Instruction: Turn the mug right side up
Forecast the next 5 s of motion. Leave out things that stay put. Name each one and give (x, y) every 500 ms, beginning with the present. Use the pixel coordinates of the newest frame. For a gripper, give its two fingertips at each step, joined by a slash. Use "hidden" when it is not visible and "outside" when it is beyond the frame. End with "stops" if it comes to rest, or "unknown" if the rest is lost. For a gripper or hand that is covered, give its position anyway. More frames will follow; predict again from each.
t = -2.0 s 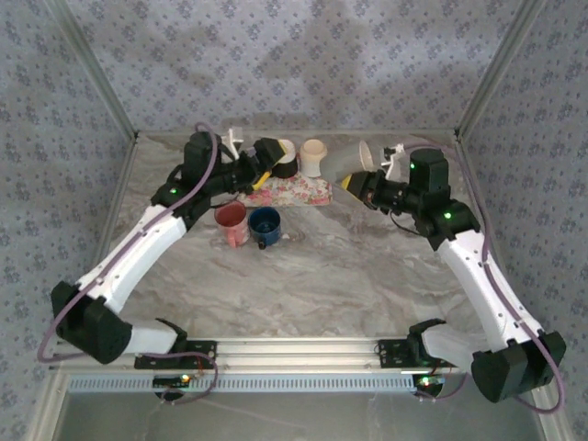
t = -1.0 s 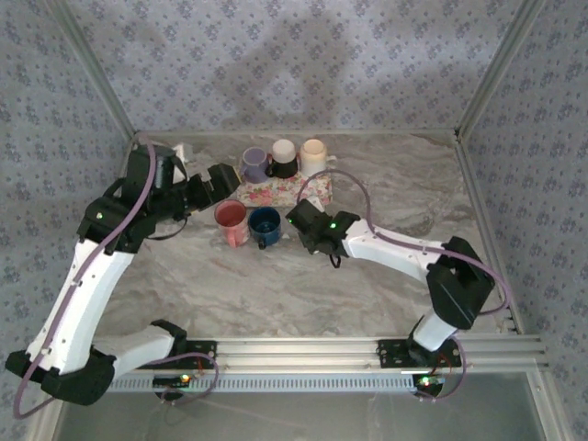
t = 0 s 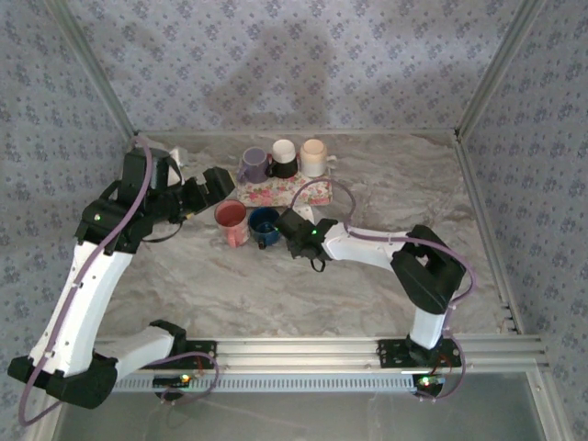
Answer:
purple mug: (254, 165) (254, 165) (254, 165) (254, 165) (254, 165) (254, 165) (254, 165) (256, 168) (258, 175) stops
robot's left gripper: (201, 201)/(230, 183) (201, 203)/(229, 186) (202, 208)/(230, 190) (199, 204)/(230, 189) (223, 165)/(253, 166) (242, 142)/(267, 146) (246, 147)/(269, 151) (248, 153)/(269, 156) (250, 166)/(274, 172) (247, 170)/(270, 178) (246, 174)/(269, 183)
robot's right gripper: (302, 242)/(306, 241) (300, 242)/(305, 241) (294, 242)/(309, 239) (286, 228)/(318, 220) (315, 223)/(346, 216) (331, 235)/(361, 230) (333, 238)/(364, 234) (333, 238)/(363, 235) (333, 244)/(363, 240) stops

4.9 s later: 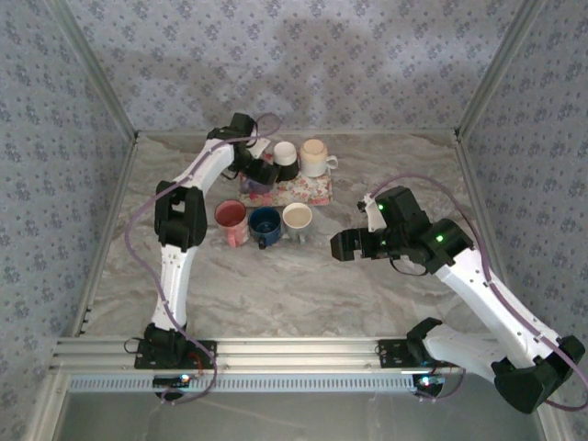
purple mug: (257, 177) (256, 176) (252, 152) (253, 149) (254, 149) (257, 156) (259, 157) (264, 157) (278, 156) (291, 156) (317, 179)
robot's left gripper: (246, 172)/(269, 180) (250, 175)/(266, 181) (241, 150)/(263, 152) (233, 143)/(252, 128) (248, 155)/(253, 136) (256, 167)/(253, 144) (260, 170)/(254, 146) (263, 169)/(258, 146) (263, 164)/(258, 142) (261, 175)/(259, 148) (218, 187)/(231, 162)
robot's right gripper: (334, 248)/(364, 245) (334, 248)/(364, 245) (334, 244)/(364, 240) (339, 218)/(367, 212) (321, 189)/(338, 187) (293, 170)/(299, 179) (273, 180)/(277, 190) (262, 177)/(262, 183) (262, 173)/(261, 176) (275, 175)/(275, 178) (330, 192)/(333, 193)

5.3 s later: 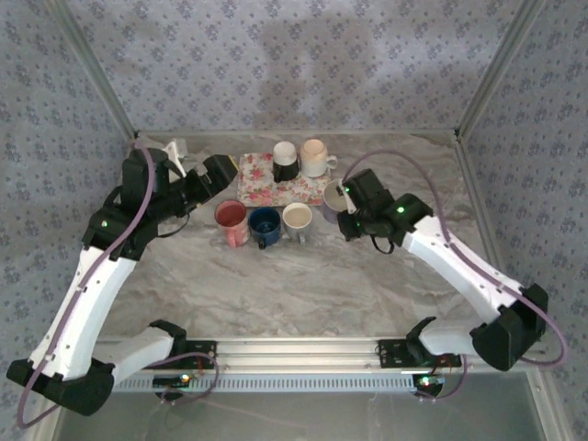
purple mug: (338, 202) hidden hidden hidden hidden hidden (331, 223) stops
robot's left gripper: (209, 186)/(233, 167) (208, 195)/(235, 179) (210, 195)/(237, 179) (210, 195)/(237, 179) (210, 196)/(237, 180) (206, 198)/(235, 182) (258, 173)/(292, 176) (263, 158)/(292, 166) (263, 153)/(290, 158) (267, 155)/(292, 160) (273, 157)/(291, 160)
robot's right gripper: (346, 223)/(350, 221) (348, 237)/(352, 235) (338, 243)/(342, 242) (333, 243)/(337, 243) (324, 240)/(336, 240) (320, 229)/(346, 228) (334, 233)/(361, 230) (355, 244)/(383, 239) (359, 251)/(387, 246) (357, 255)/(385, 250) (360, 257)/(388, 252)

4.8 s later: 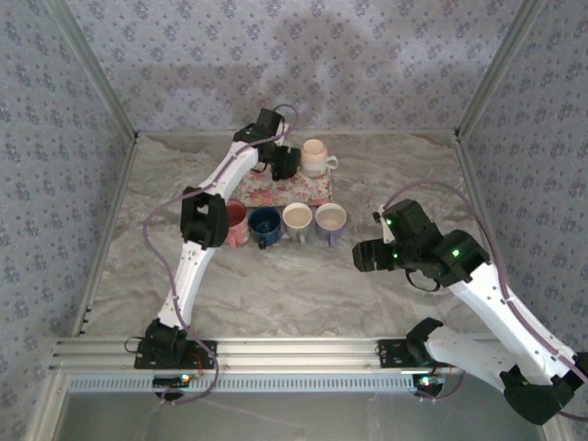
black and white mug: (284, 162) (282, 161) (278, 145) (279, 122) (282, 157) (268, 141) (264, 138) (265, 144) (305, 160) (358, 194) (379, 223)
robot's left gripper: (269, 157)/(293, 161) (272, 157)/(290, 159) (265, 141)/(285, 140) (263, 123)/(281, 109) (273, 163)/(280, 145) (260, 144)/(257, 126) (261, 152)/(258, 133) (260, 155)/(257, 137) (250, 177)/(255, 152) (214, 172)/(234, 153) (208, 181)/(232, 164)
robot's right gripper: (359, 256)/(387, 251) (361, 258)/(389, 253) (360, 247)/(388, 243) (352, 207)/(377, 208) (316, 171)/(327, 185) (284, 149)/(286, 168) (271, 155)/(272, 162) (269, 162)/(270, 165) (304, 173)/(305, 175) (372, 207)/(377, 207) (383, 240)/(388, 239)

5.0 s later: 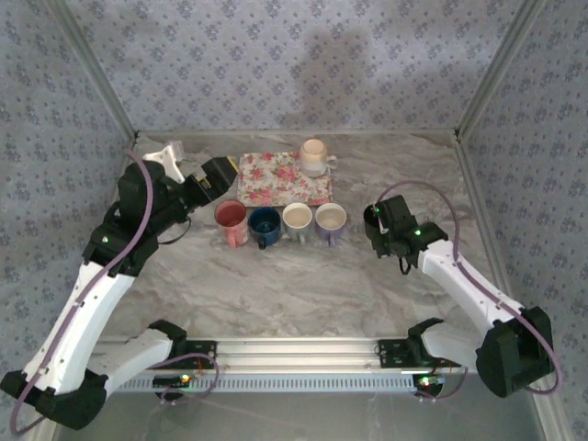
black and white mug: (379, 223) (372, 223) (365, 221) stops
robot's left gripper: (208, 181)/(232, 165) (209, 185)/(232, 168) (208, 187)/(232, 170) (205, 190)/(229, 173) (208, 194)/(233, 176) (209, 210)/(238, 195) (196, 213)/(229, 202) (197, 213)/(230, 203) (197, 218)/(230, 207) (195, 222)/(228, 210) (192, 221)/(224, 208)
robot's right gripper: (383, 240)/(387, 239) (375, 238)/(379, 238) (365, 237)/(369, 237) (360, 237)/(375, 236) (359, 223)/(386, 219) (321, 139)/(349, 136) (298, 144)/(325, 138) (298, 152)/(324, 143) (299, 158)/(324, 149) stops

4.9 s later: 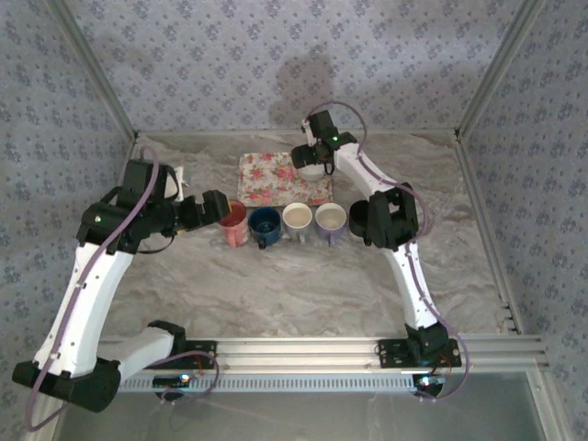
peach and white mug: (311, 163) (320, 150) (329, 136) (337, 125) (340, 131) (343, 139) (342, 140) (339, 138) (317, 152) (293, 232) (283, 246)
robot's left gripper: (193, 220)/(225, 207) (200, 221)/(228, 207) (242, 201)/(271, 196) (301, 171)/(313, 170) (321, 159)/(325, 163) (326, 158)/(329, 162) (338, 161)/(339, 163) (339, 158)/(339, 159) (310, 171)/(311, 172) (281, 251)/(286, 252) (269, 266)/(274, 267)
robot's right gripper: (299, 158)/(322, 152) (310, 124)/(334, 131) (332, 119)/(344, 142) (343, 103)/(346, 133) (347, 109)/(347, 141) (349, 117)/(347, 149) (348, 119)/(346, 151) (349, 115)/(347, 147) (372, 132)/(375, 164) (375, 168)/(397, 193) (373, 191)/(404, 209)

